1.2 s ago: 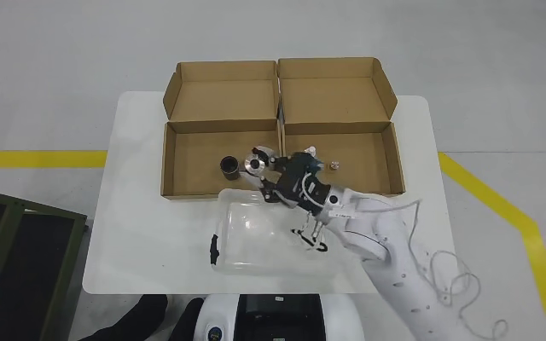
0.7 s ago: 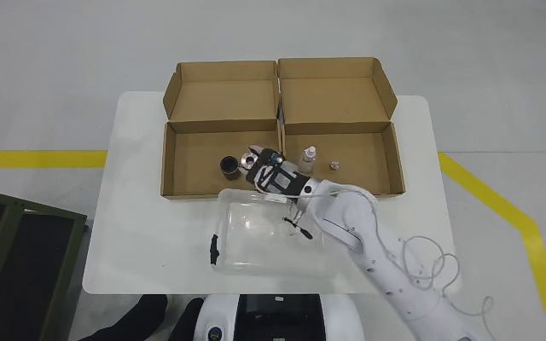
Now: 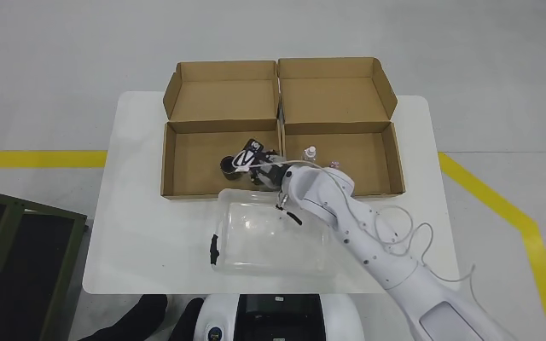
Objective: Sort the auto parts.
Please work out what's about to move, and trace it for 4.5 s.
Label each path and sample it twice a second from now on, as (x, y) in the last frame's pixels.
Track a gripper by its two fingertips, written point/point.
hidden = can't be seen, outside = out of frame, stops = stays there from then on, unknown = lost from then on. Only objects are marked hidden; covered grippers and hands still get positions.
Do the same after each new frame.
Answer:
robot's right gripper: (242, 165)/(251, 152) (244, 168)/(252, 156) (241, 171)/(254, 151) (234, 170)/(248, 147) (247, 187)/(280, 136) (326, 189)/(376, 146) (365, 207)/(418, 173) stops

